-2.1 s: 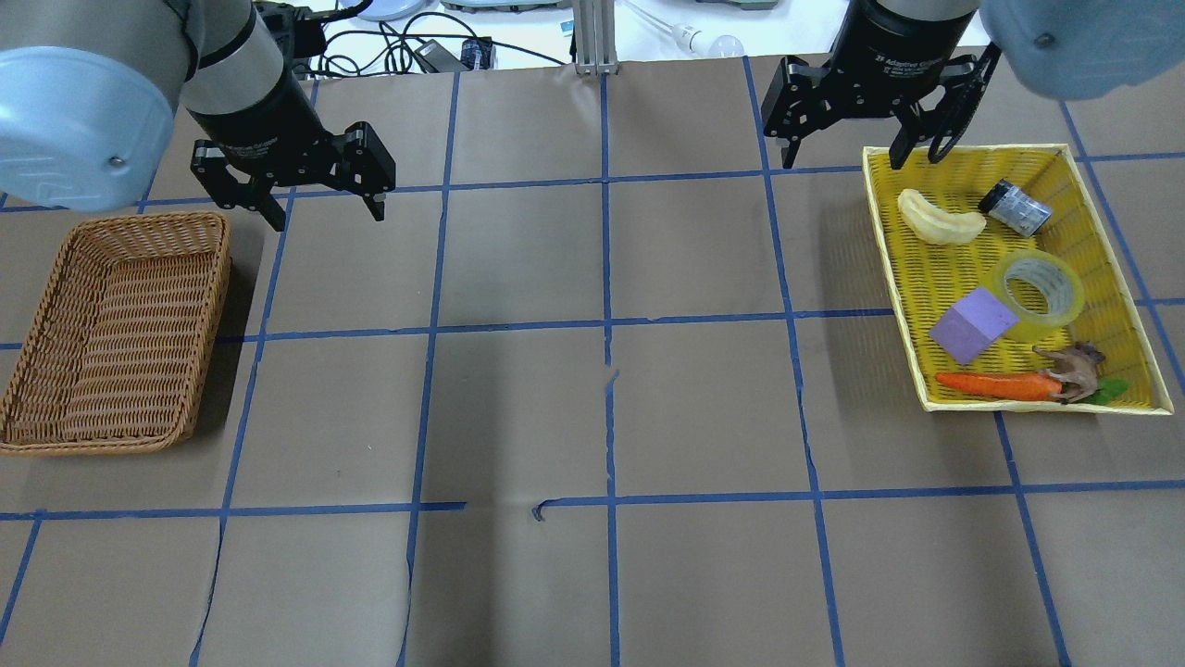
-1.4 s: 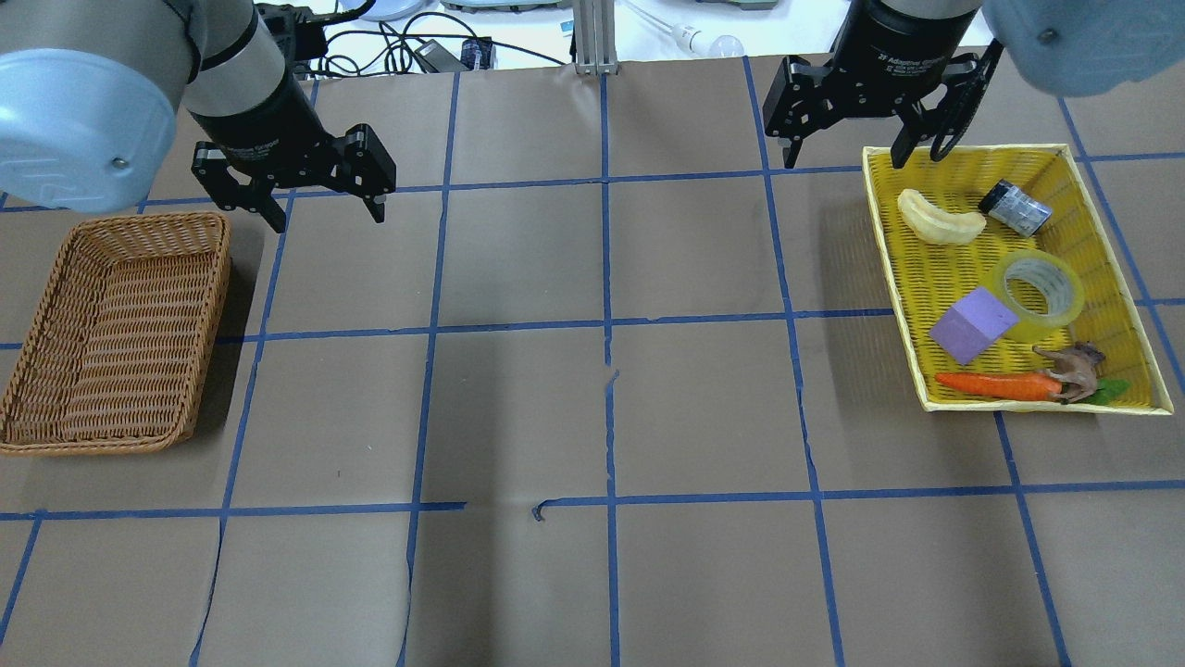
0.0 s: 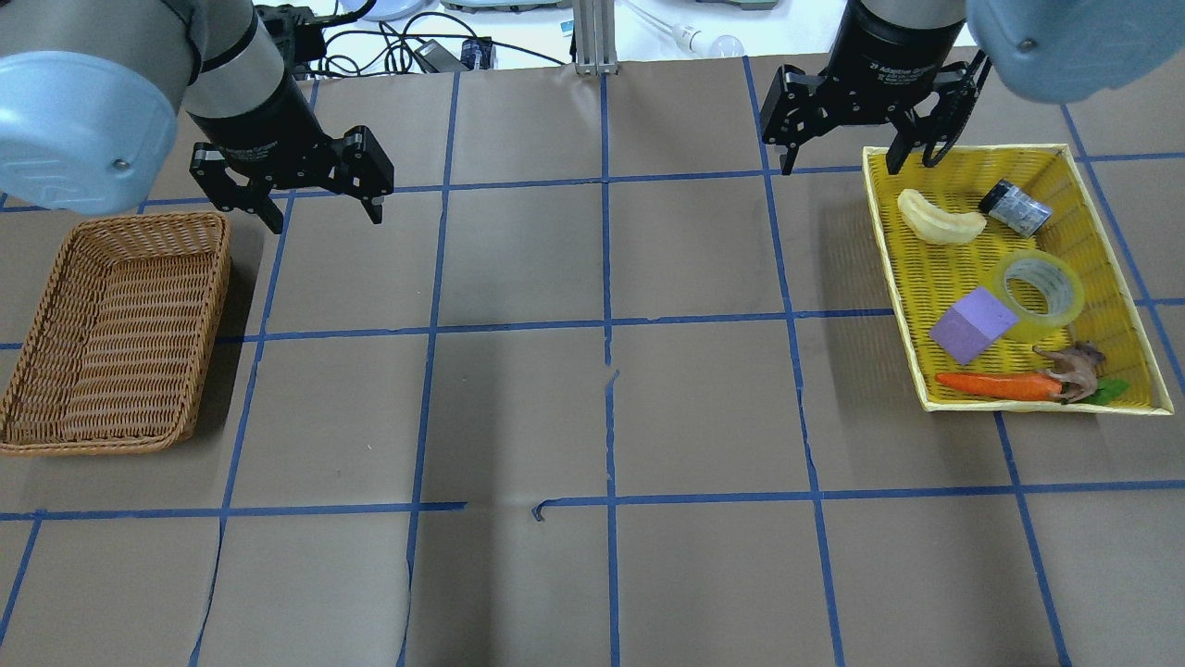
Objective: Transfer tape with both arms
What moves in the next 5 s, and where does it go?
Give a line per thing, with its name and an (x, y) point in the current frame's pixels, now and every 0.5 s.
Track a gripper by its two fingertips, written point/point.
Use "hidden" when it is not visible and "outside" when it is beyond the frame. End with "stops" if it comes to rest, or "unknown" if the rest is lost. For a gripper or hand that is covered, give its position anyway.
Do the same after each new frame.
yellow tape roll: (1037, 295) (1037, 295) (1037, 295) (1037, 295) (1037, 295) (1037, 295) (1035, 295) (1030, 298) (1043, 265) (1005, 192) (842, 167)
robot's right gripper: (788, 168)/(886, 168) (788, 167)/(885, 167) (805, 164)/(901, 161) (917, 160)/(999, 136) (1020, 195)/(1079, 159) (1057, 254)/(1099, 219) (1032, 290)/(1066, 261) (1032, 292)/(1049, 278) (1059, 253)/(1069, 246) (1027, 172)/(1039, 164) (857, 155)/(871, 150)

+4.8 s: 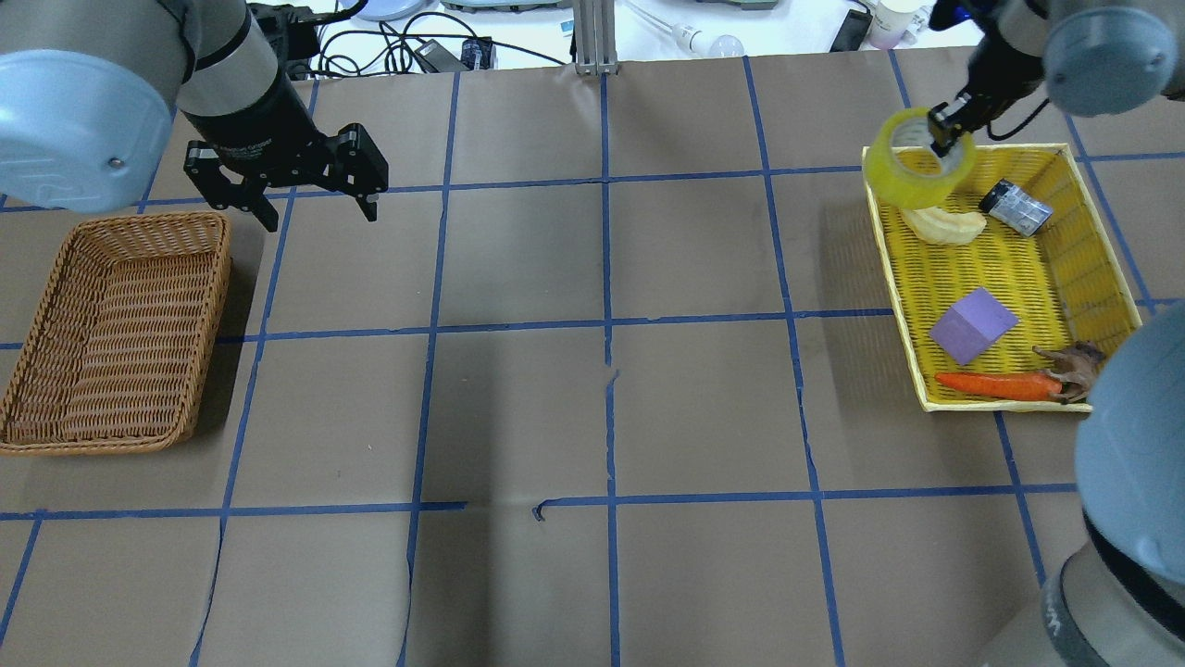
yellow tape roll: (918, 159) (712, 181) (644, 215) (596, 251) (596, 261) stops
robot's left gripper: (279, 224)/(369, 213) (278, 224)/(368, 213) (278, 223)/(368, 212) (278, 223)/(367, 212) (277, 223)/(367, 212) (280, 223)/(369, 213) (287, 209)/(373, 196) (402, 183)/(474, 161) (503, 214)/(565, 194) (528, 255)/(586, 236) (536, 276)/(591, 258)
robot's right gripper: (928, 150)/(942, 144) (737, 175)/(751, 173) (639, 224)/(653, 222) (617, 251)/(631, 249) (624, 258)/(638, 256) (608, 246)/(654, 237) (664, 170)/(736, 162) (791, 145)/(885, 143) (801, 187)/(896, 182) stops

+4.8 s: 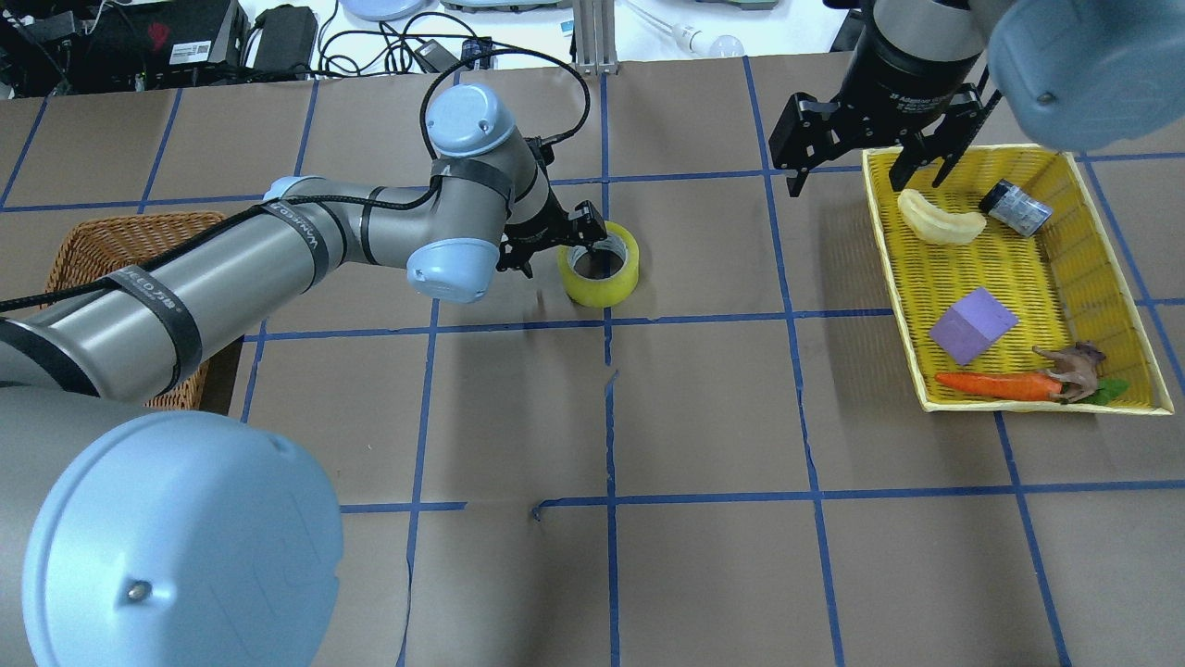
yellow tape roll: (598, 263) (603, 263) (551, 204) (372, 150) (169, 201) (125, 276) (124, 309) (126, 328) stops
robot's left gripper: (533, 269)/(590, 250) (560, 278)/(585, 269) (530, 228)/(544, 222) (332, 159)/(348, 154) (126, 207)/(142, 205) (81, 278)/(95, 277) (86, 309)/(101, 308) (14, 300)/(82, 297) (58, 228)/(142, 217) (212, 190)/(301, 180) (262, 202)/(353, 196)

